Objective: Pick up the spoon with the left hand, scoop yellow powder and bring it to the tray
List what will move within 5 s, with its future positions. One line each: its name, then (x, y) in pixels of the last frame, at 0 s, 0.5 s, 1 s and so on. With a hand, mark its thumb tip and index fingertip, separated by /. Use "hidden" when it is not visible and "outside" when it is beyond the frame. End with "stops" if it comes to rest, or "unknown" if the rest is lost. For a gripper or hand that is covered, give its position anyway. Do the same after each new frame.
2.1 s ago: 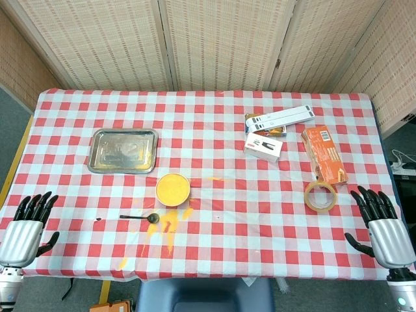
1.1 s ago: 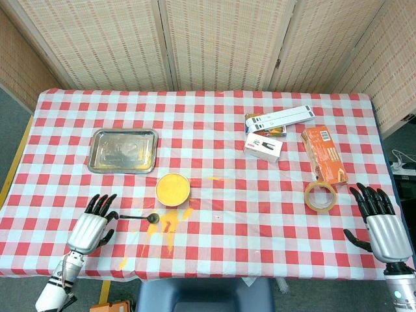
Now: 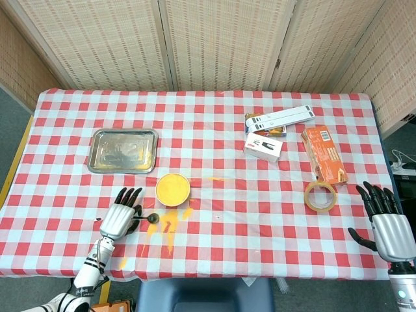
dark metal spoon: (140, 218) (140, 219) (134, 215) (127, 200) (157, 190) (164, 190) (164, 191) (164, 192) stops
left robot hand: (138, 221)/(140, 214) (138, 220)/(140, 215) (132, 217)/(134, 212) (124, 202)/(125, 197) (154, 192)/(156, 187) (161, 192)/(164, 186) (161, 193)/(163, 188) (159, 193)/(162, 188) (153, 192)/(155, 187) (149, 191)/(151, 186) (148, 197)/(151, 192)

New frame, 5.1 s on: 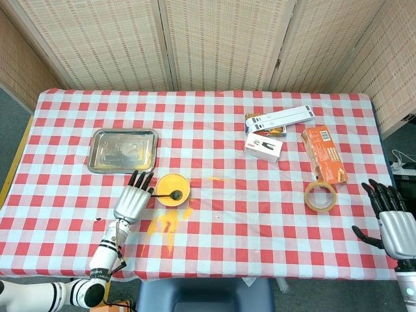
dark metal spoon: (163, 196) (163, 196) (163, 196) (163, 196) (163, 196) (163, 196) (163, 196) (162, 199) (159, 210) (159, 204) (156, 197)
left robot hand: (148, 198)/(151, 193) (145, 205)/(149, 195) (144, 206)/(148, 196) (142, 203)/(146, 195) (142, 200)/(146, 193) (143, 200)/(146, 193) (143, 200)/(146, 193) (144, 201)/(147, 194) (143, 202)/(146, 196) (142, 200)/(144, 194) (135, 192)/(136, 187)
right robot hand: (353, 227)/(363, 184) (351, 229)/(359, 185) (351, 231)/(359, 188) (351, 232)/(359, 189) stops

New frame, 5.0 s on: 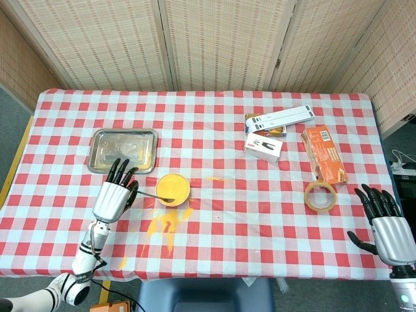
dark metal spoon: (156, 197) (161, 194) (163, 194) (159, 189) (156, 184) (159, 183) (160, 193) (156, 190) (155, 184) (157, 180) (157, 180)
left robot hand: (135, 192)/(136, 187) (141, 191)/(144, 185) (146, 191)/(148, 185) (144, 186)/(146, 180) (142, 181)/(144, 175) (142, 182)/(144, 175) (144, 191)/(146, 184) (140, 187)/(142, 180) (139, 182)/(141, 175) (141, 179)/(143, 172) (141, 179)/(144, 173)
right robot hand: (348, 233)/(356, 189) (350, 231)/(358, 188) (353, 230)/(362, 187) (355, 228)/(364, 185) (355, 227)/(365, 184) (354, 228)/(364, 185) (354, 230)/(363, 186) (355, 230)/(364, 186) (355, 229)/(364, 186) (356, 229)/(366, 186) (358, 228)/(369, 185)

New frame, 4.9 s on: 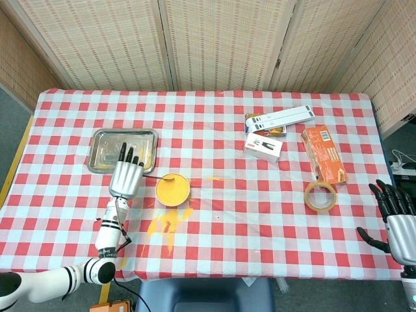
dark metal spoon: (156, 177) (161, 188) (158, 179) (159, 179) (160, 188) (159, 192) (157, 193) (151, 184) (157, 183) (159, 185) (156, 190)
left robot hand: (140, 177)/(142, 171) (146, 186)/(148, 180) (144, 176)/(146, 170) (145, 177)/(147, 171) (147, 187)/(149, 181) (146, 189)/(148, 183) (147, 191)/(149, 185) (143, 182)/(145, 177) (147, 181)/(149, 174) (145, 182)/(147, 176) (140, 187)/(143, 181)
right robot hand: (358, 228)/(370, 185) (355, 230)/(366, 186) (352, 231)/(361, 187) (352, 230)/(360, 186) (352, 230)/(360, 187) (351, 231)/(359, 188) stops

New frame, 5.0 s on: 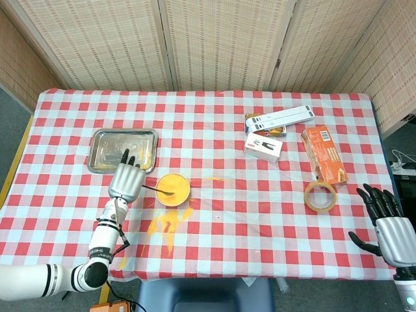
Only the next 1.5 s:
dark metal spoon: (156, 190) (157, 166) (133, 147) (127, 152)
left robot hand: (140, 187)/(143, 181) (136, 166)/(139, 160) (114, 148)/(116, 142) (109, 152)/(111, 147)
right robot hand: (350, 233)/(358, 189) (352, 231)/(361, 188) (356, 227)/(367, 184) (353, 226)/(363, 184)

